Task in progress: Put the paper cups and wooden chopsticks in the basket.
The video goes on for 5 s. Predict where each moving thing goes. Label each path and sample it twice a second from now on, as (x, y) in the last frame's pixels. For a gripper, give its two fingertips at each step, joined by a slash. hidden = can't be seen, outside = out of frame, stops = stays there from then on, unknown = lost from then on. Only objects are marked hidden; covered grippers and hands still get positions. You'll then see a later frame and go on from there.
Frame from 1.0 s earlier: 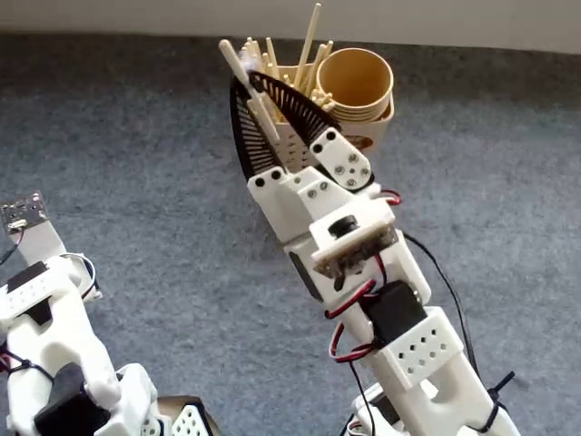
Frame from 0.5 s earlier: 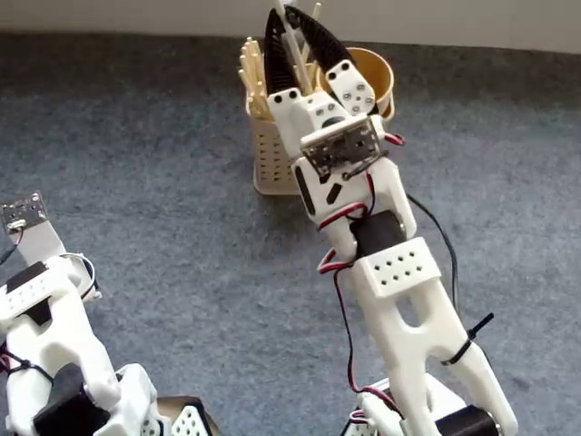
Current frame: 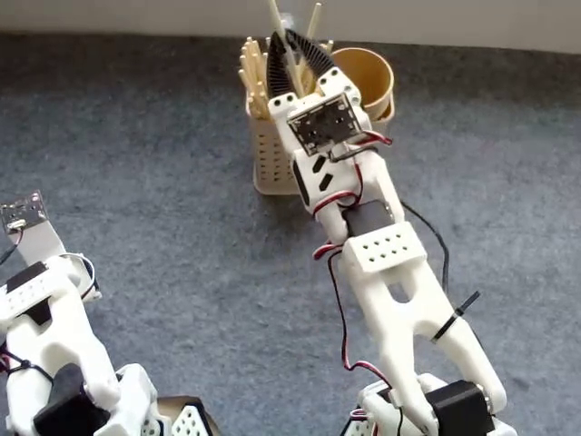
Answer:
wooden chopstick: (287, 51) (300, 74) (299, 110) (298, 124) stops
left gripper: (73, 304)/(80, 300) (73, 304)/(80, 300) (75, 303)/(82, 298) (77, 300)/(84, 296) (89, 295)/(97, 291) (115, 291)/(123, 289) (141, 289)/(149, 289) (166, 298)/(174, 299) (180, 318)/(187, 320) (179, 323)/(186, 325) (184, 325)/(191, 328)
right gripper: (275, 32)/(288, 29) (295, 60)/(307, 59) (299, 86)/(322, 75) (310, 132)/(328, 123) (329, 174)/(334, 172) (353, 193)/(358, 190) (371, 220)/(375, 219) (362, 287)/(368, 285) (364, 305)/(369, 303) (370, 308)/(375, 307) (376, 308)/(381, 306)

